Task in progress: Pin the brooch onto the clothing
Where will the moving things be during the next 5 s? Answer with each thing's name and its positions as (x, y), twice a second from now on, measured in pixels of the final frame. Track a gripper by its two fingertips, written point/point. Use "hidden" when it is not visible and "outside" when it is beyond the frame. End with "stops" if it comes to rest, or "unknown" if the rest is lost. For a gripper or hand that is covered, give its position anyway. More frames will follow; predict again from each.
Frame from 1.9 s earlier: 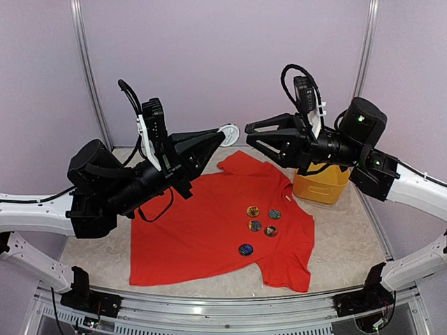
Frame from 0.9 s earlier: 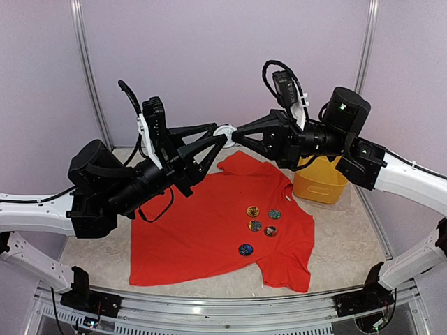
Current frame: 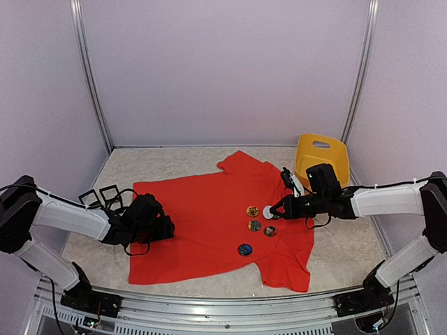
round brooch with white back: (269, 212) (268, 206) (266, 203) (263, 209) (253, 221) (245, 231) (244, 234) stops
robot's left gripper: (154, 231)/(174, 227) (224, 213)/(237, 224) (230, 227)/(237, 241) (237, 238)/(237, 238) (238, 236)/(238, 236) (239, 235)/(239, 235) (240, 236)/(240, 236) (238, 239)/(238, 240) (238, 235)/(238, 236) (238, 235)/(238, 236) (234, 233)/(235, 238)
robot's right gripper: (271, 210)/(271, 210) (272, 205)/(272, 205) (270, 201)/(270, 201) (268, 202)/(268, 202) (257, 218)/(257, 218) (247, 233)/(247, 233) (246, 236)/(246, 236) (246, 238)/(246, 238) stops

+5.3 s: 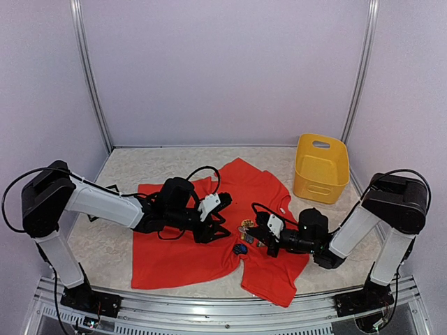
round brooch with white back: (243, 230) (243, 230) (241, 233) (240, 234) (238, 235) (237, 237) (237, 236) (237, 236) (239, 235) stops
robot's left gripper: (225, 222)/(230, 234) (232, 236)/(235, 244) (236, 239)/(236, 239) (235, 239)/(235, 239) (235, 239)/(235, 240) (230, 223)/(233, 232) (230, 230)/(231, 236) (233, 236)/(234, 238) stops
robot's right gripper: (247, 232)/(247, 232) (248, 230)/(248, 230) (244, 235)/(244, 235) (242, 238)/(243, 238) (242, 238)/(242, 238) (241, 240)/(241, 240) (241, 239)/(241, 239) (241, 238)/(241, 238) (241, 240)/(243, 234) (244, 247)/(246, 238) (245, 247)/(245, 246)

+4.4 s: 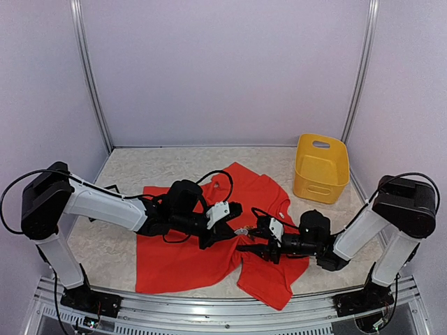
robot's right gripper: (243, 247)/(247, 234) (245, 246)/(245, 246) (243, 246)/(243, 244) (243, 241)/(246, 231) (244, 243)/(245, 241) (243, 242)/(243, 242) (242, 241)/(242, 241) (242, 247)/(245, 233) (237, 244)/(239, 235) (237, 240)/(238, 236) (238, 240)/(239, 237)

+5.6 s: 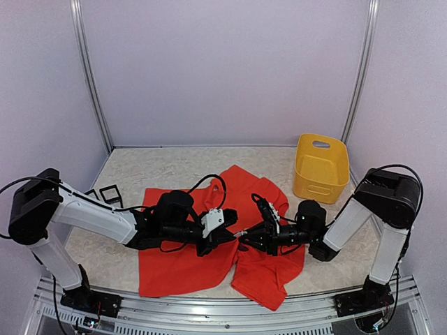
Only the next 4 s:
round brooch with white back: (240, 234) (238, 238) (236, 242) (234, 243) (234, 229) (233, 224) (233, 224) (232, 227) (232, 229)
red T-shirt with badges: (220, 234) (220, 234) (220, 234) (220, 233) (219, 225) (219, 214) (218, 215) (217, 216) (216, 218)
robot's left gripper: (235, 238)/(235, 239) (231, 240)/(231, 240) (235, 241)/(234, 256) (190, 212)/(200, 224) (154, 197)/(165, 197) (154, 173)/(168, 173) (145, 229)/(158, 228) (137, 237)/(151, 235) (110, 169)/(132, 161)
robot's right gripper: (240, 238)/(240, 235) (247, 235)/(249, 225) (259, 220)/(265, 212) (268, 211)/(269, 211) (268, 188)/(269, 188) (267, 184)/(268, 183) (283, 252)/(283, 252) (299, 261)/(299, 261) (312, 140)/(336, 144)

